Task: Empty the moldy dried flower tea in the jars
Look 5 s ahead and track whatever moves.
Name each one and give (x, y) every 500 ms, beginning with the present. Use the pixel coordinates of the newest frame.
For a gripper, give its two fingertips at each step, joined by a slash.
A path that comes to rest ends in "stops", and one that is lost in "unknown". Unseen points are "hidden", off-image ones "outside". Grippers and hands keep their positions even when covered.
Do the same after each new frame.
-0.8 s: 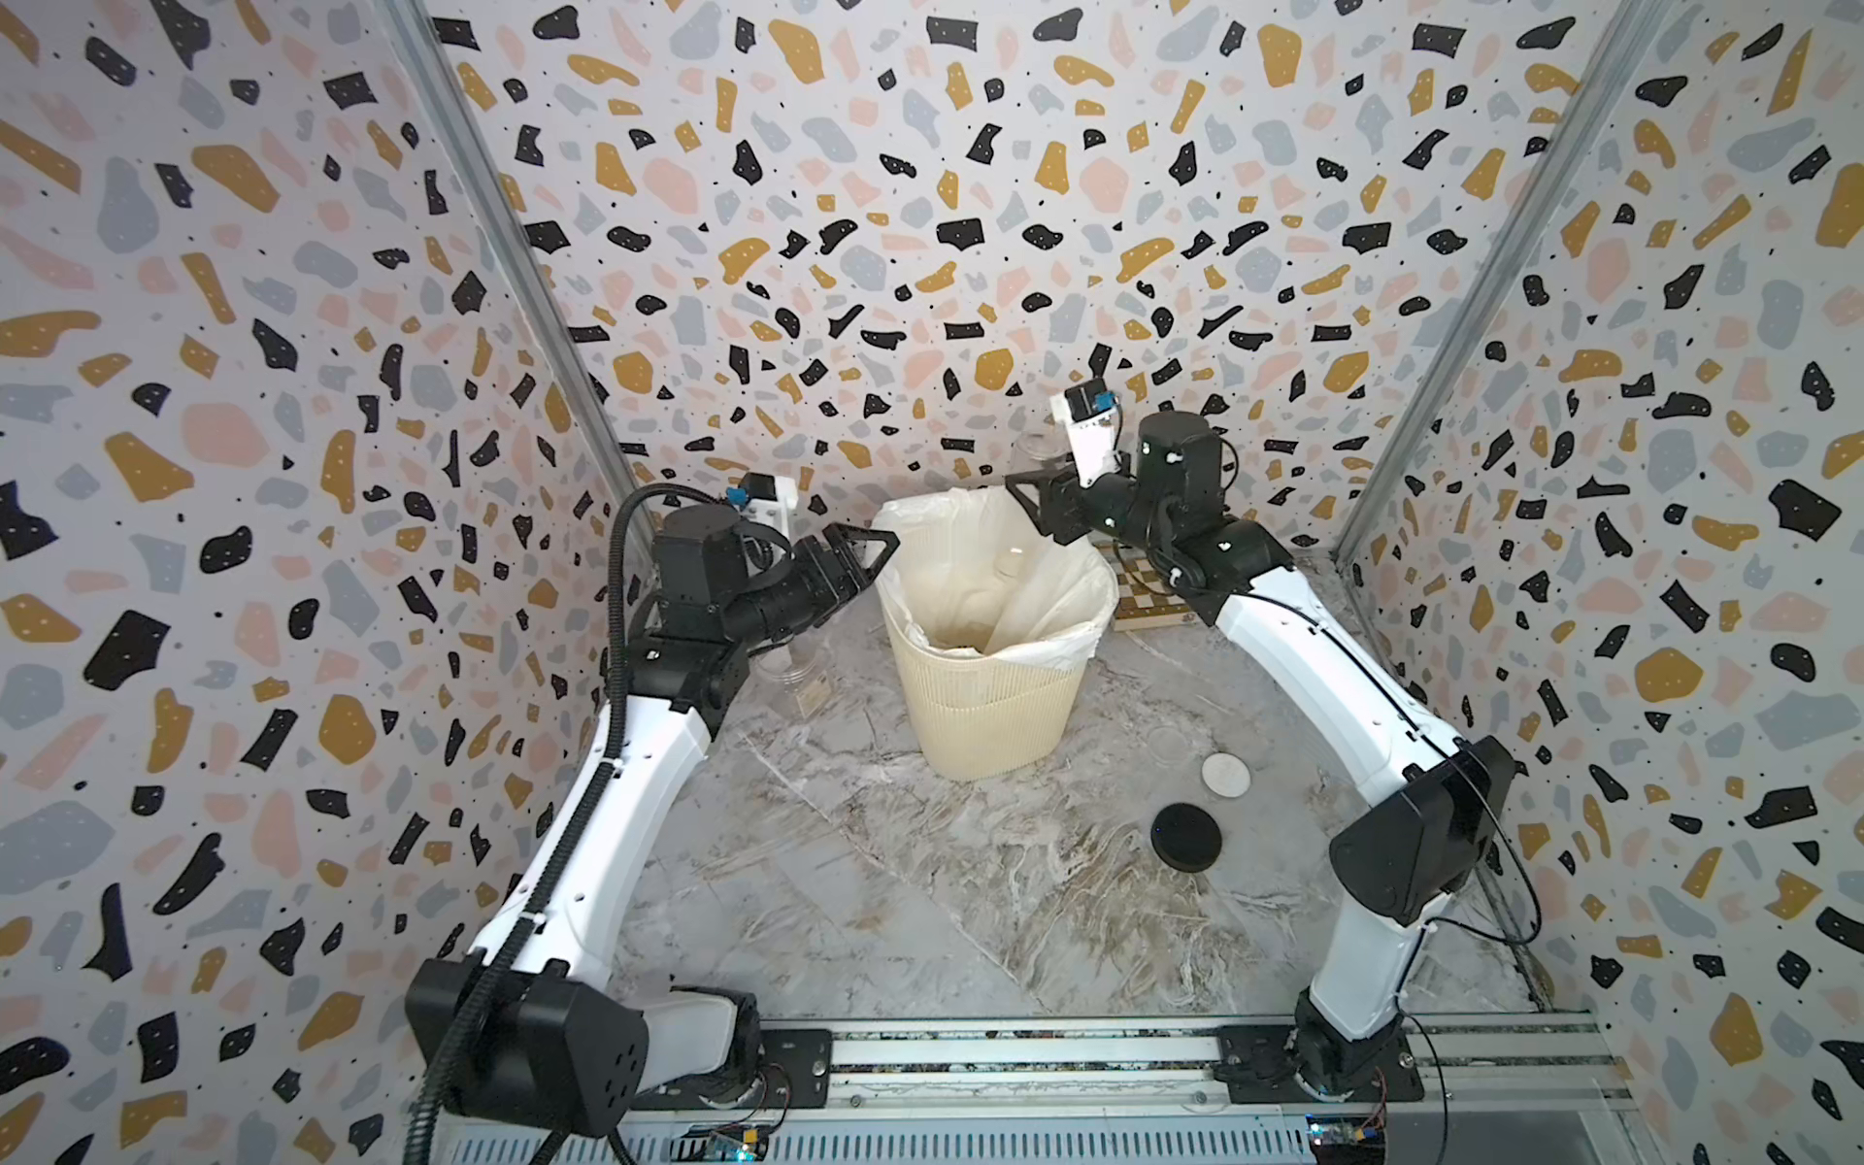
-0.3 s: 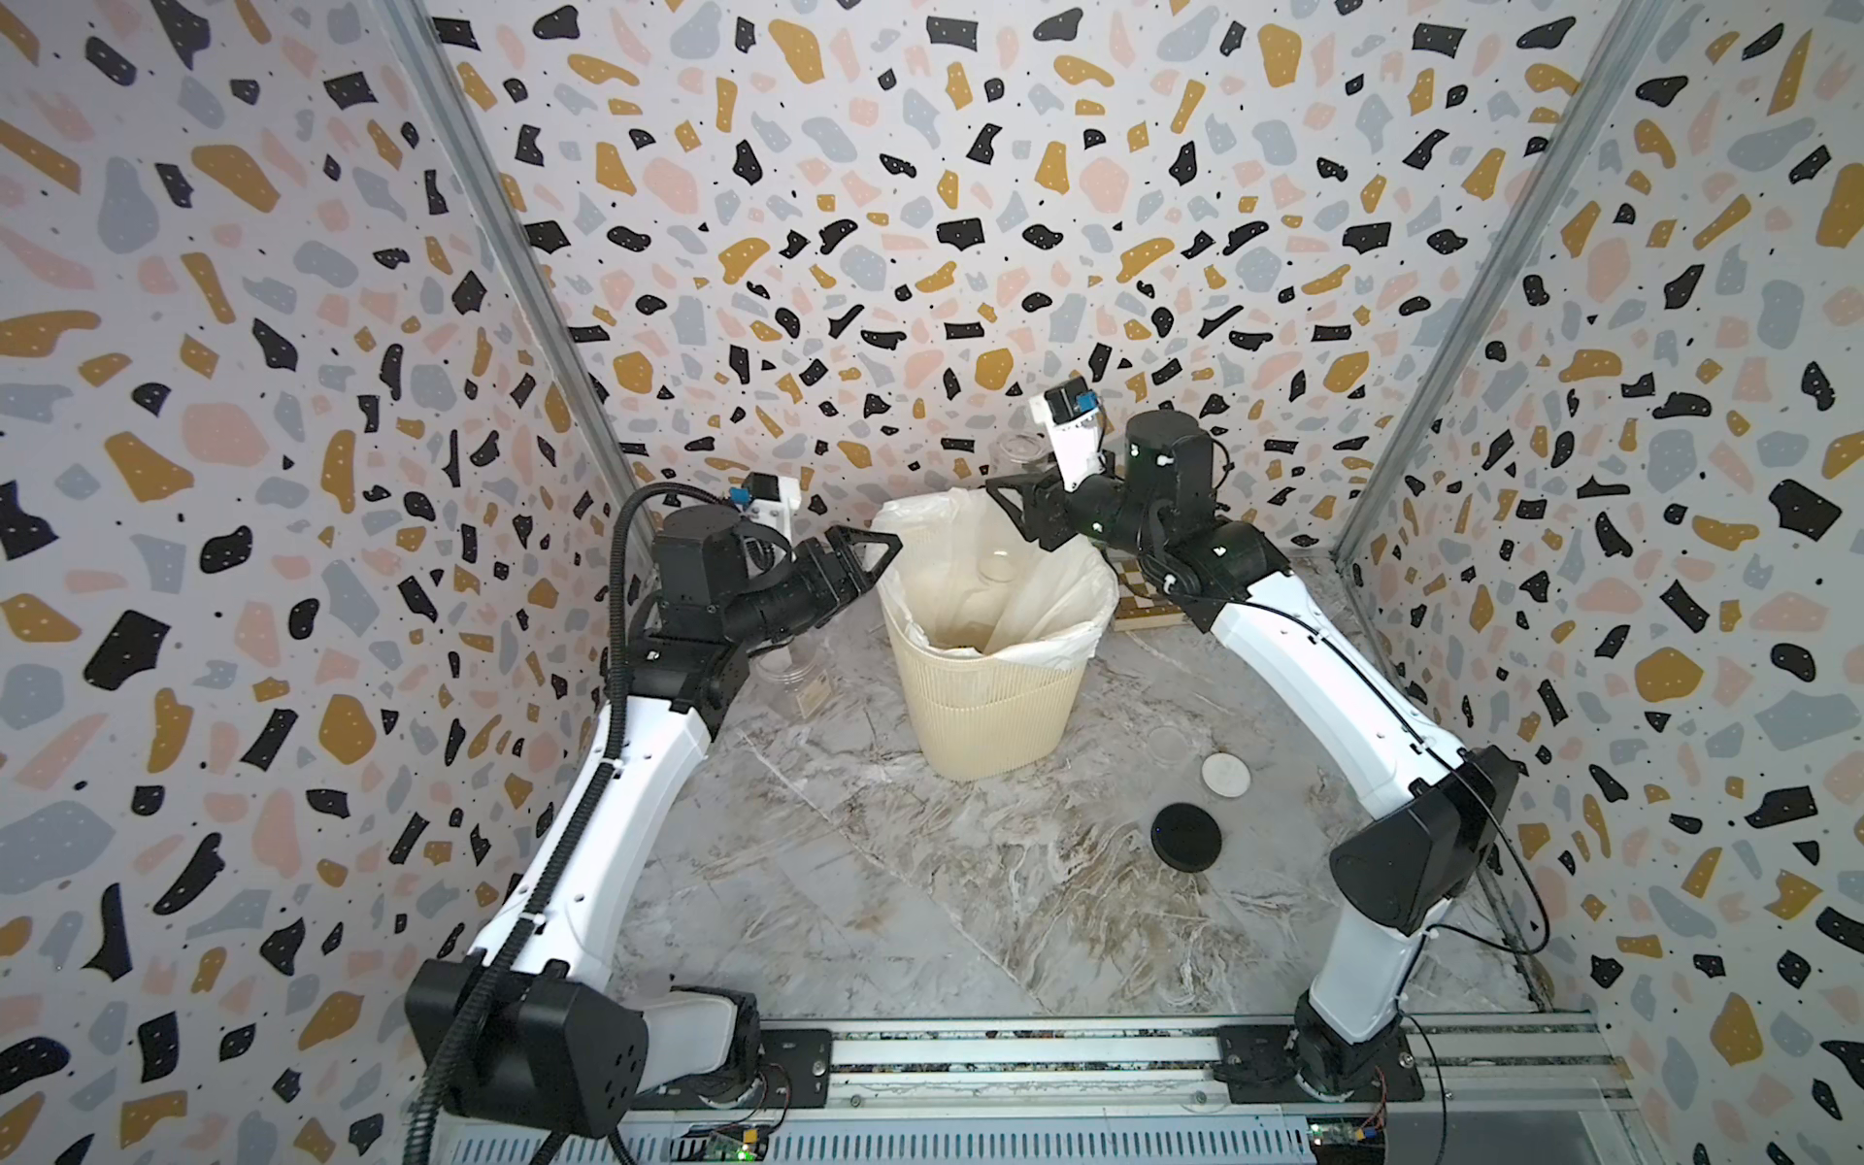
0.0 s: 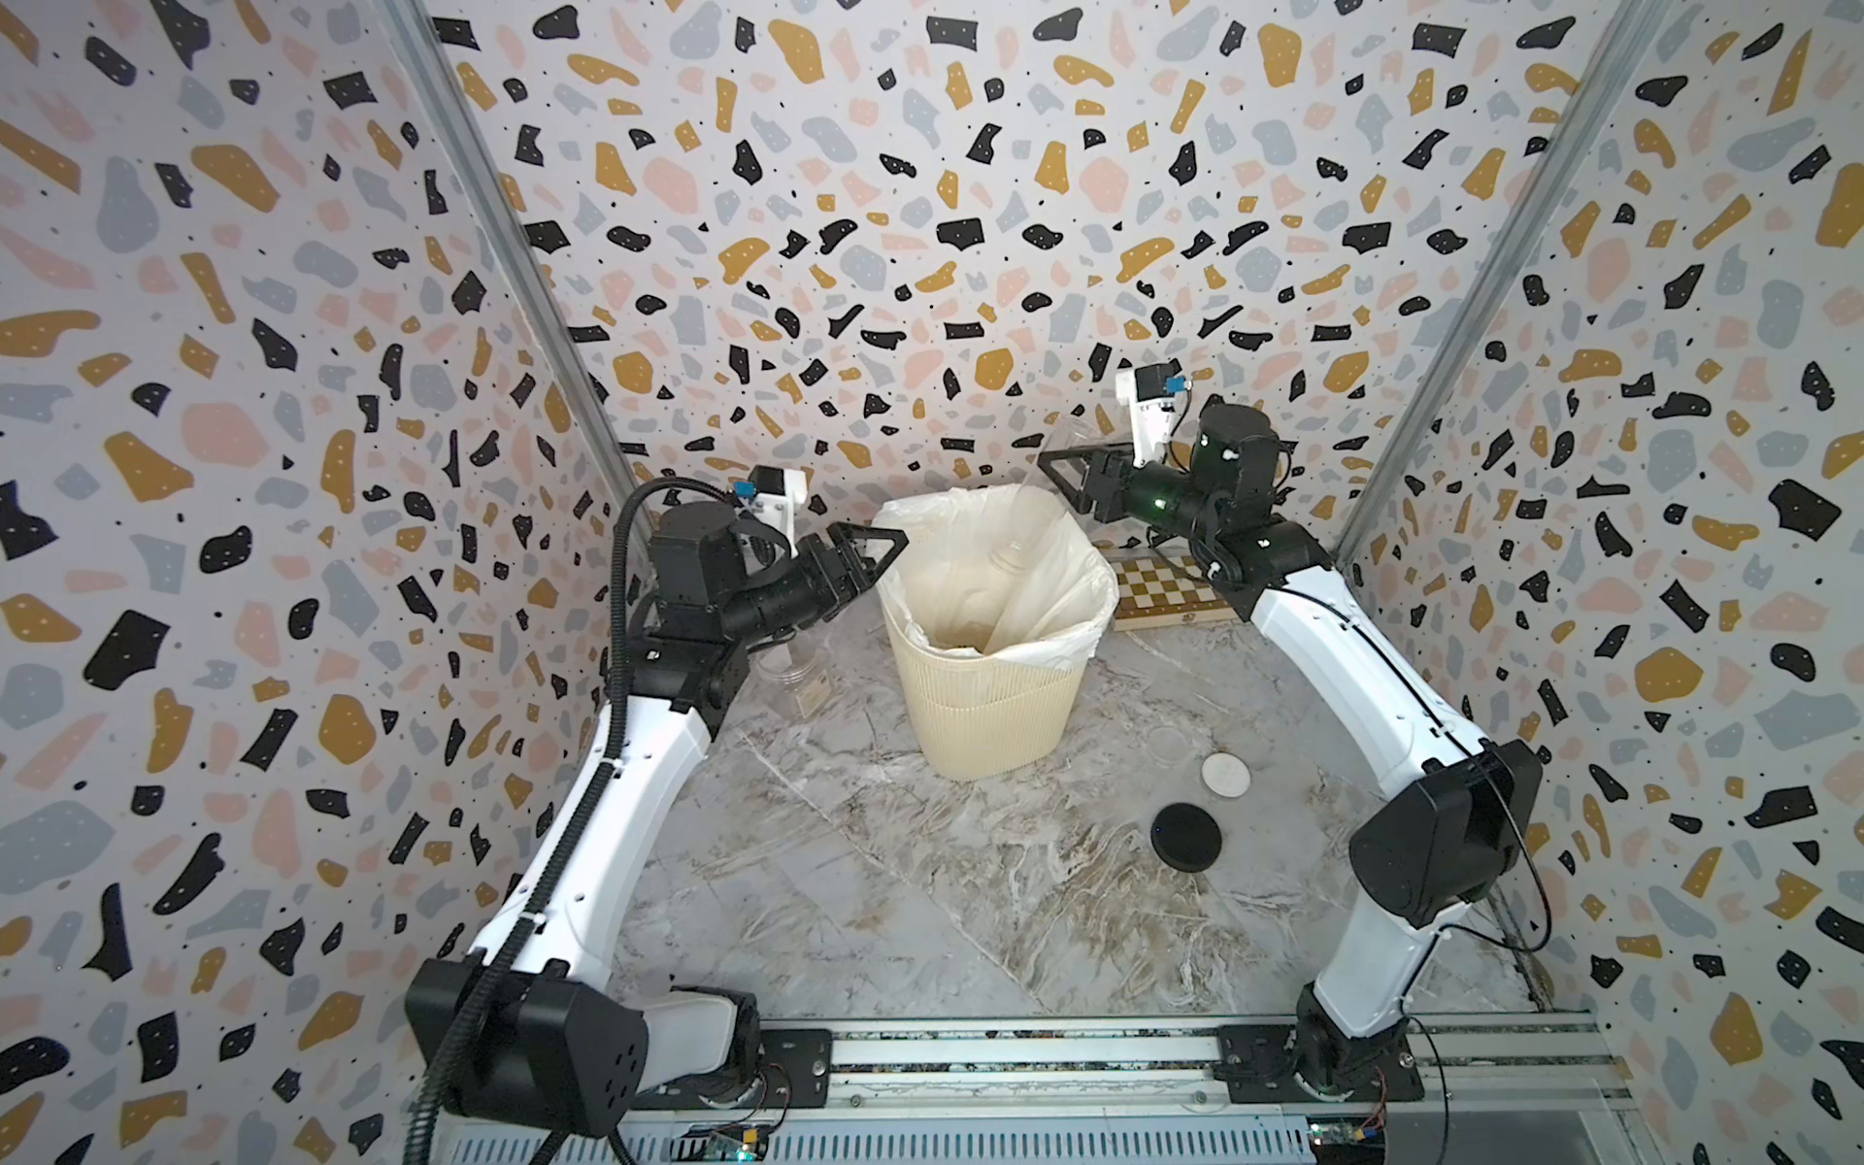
clear plastic jar: (1048, 495) (1041, 480) (1034, 472) (1037, 469) (1031, 472) (1026, 474) (1020, 477) (941, 462) (775, 499) (742, 630) (751, 677)
left gripper: (906, 533)/(894, 553) (947, 512)/(933, 541) (964, 501)/(955, 527) (979, 507)/(970, 536) (984, 510)/(979, 530) (982, 502)/(979, 522) (982, 498)/(979, 521) (903, 478)/(898, 499) (758, 506)/(753, 532) (742, 640)/(740, 666) (751, 678)/(755, 706)
right gripper: (1040, 457)/(1075, 510) (1060, 426)/(1095, 484) (1072, 408)/(1101, 472) (1069, 411)/(1101, 475) (1063, 411)/(1095, 475) (1068, 408)/(1080, 470) (1082, 420)/(1090, 479) (1152, 412)/(1153, 468) (1174, 446)/(1181, 498) (1175, 484)/(1187, 534) (1183, 488)/(1195, 538)

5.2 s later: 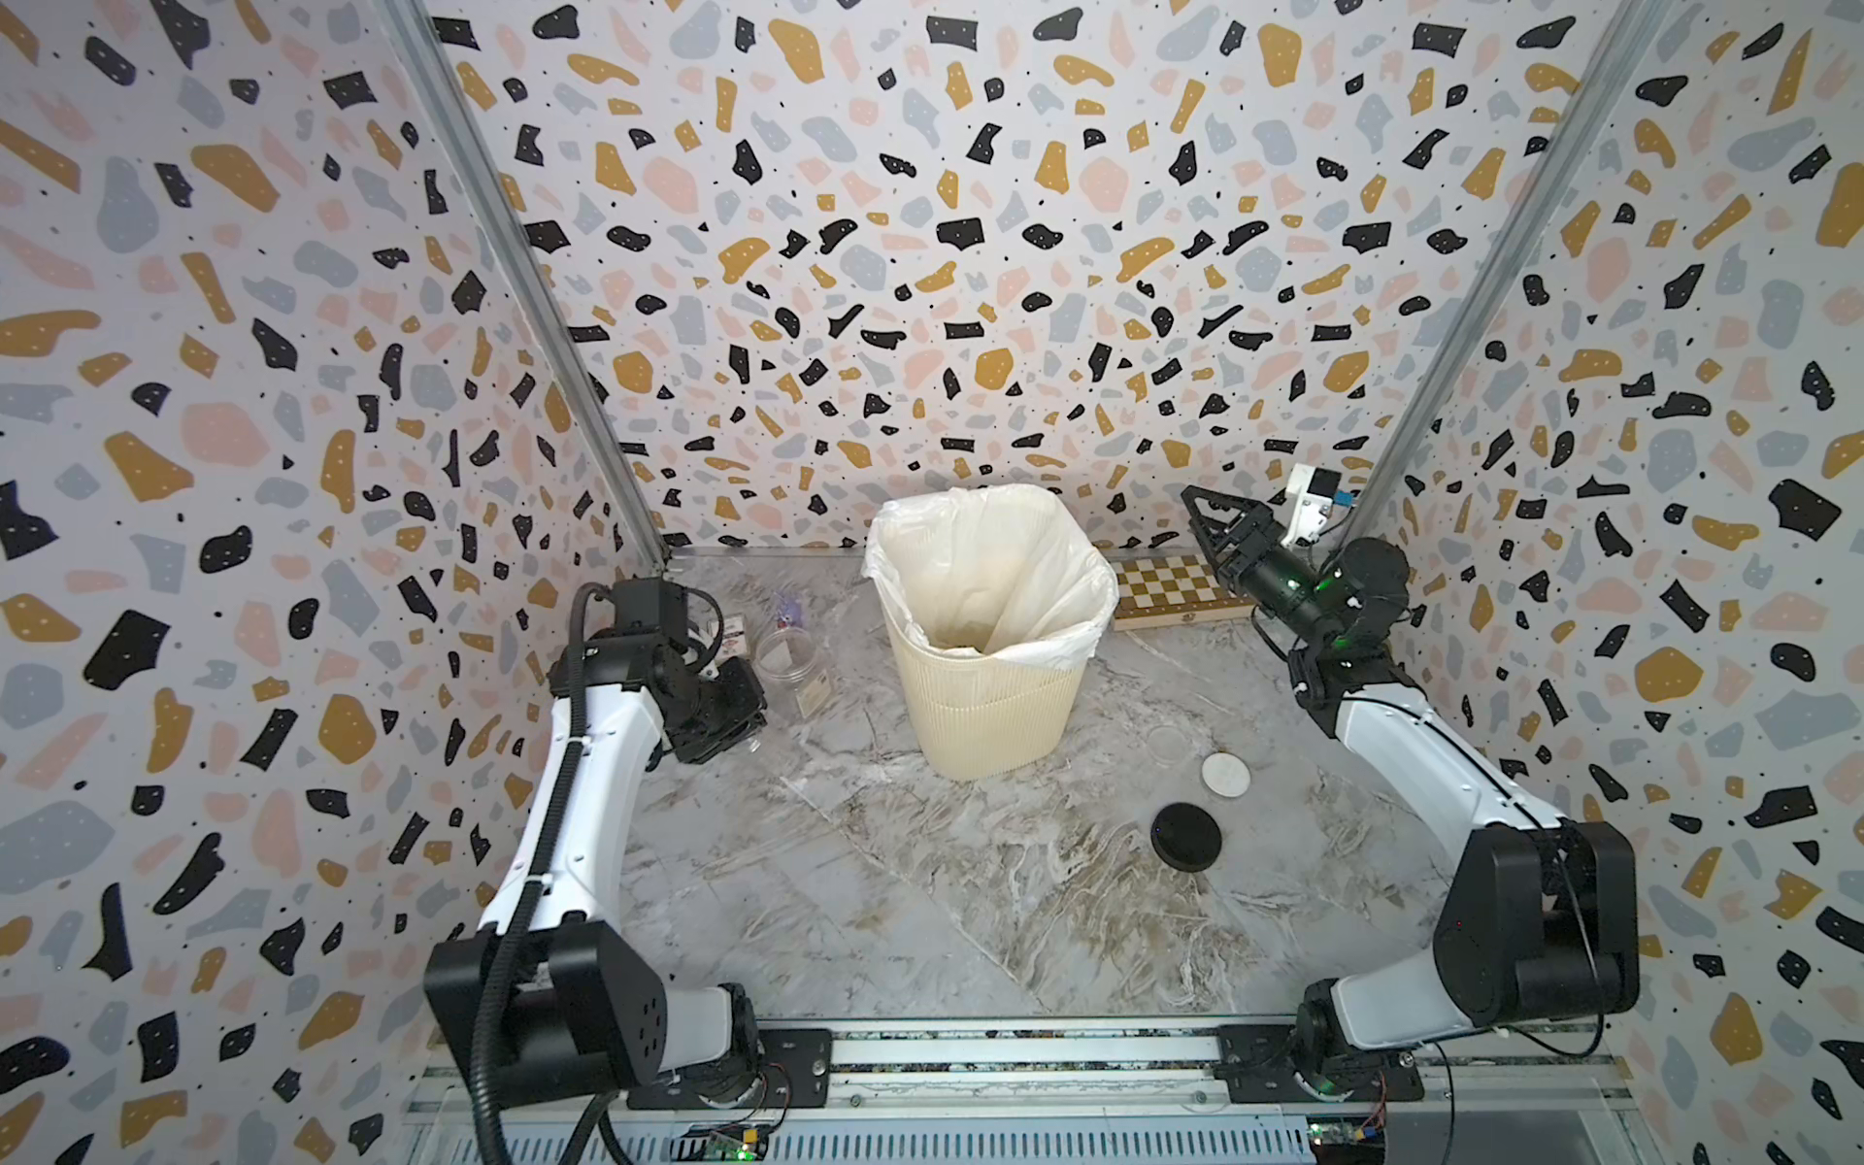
left gripper: (754, 690)/(760, 719) (746, 660)/(747, 695) (749, 653)/(744, 691) (751, 647)/(743, 688) (752, 633)/(746, 674) (765, 631)/(762, 667) (799, 671)/(796, 712) (832, 712)/(829, 757) (836, 732)/(835, 781) stops
right gripper: (1185, 489)/(1197, 539) (1188, 500)/(1202, 550) (1185, 506)/(1201, 554) (1183, 511)/(1200, 557) (1183, 514)/(1200, 560) (1188, 537)/(1203, 583) (1206, 600)/(1212, 647) (1224, 663)/(1222, 710) (1241, 705)/(1232, 755) (1247, 723)/(1234, 774) (1232, 718)/(1223, 770)

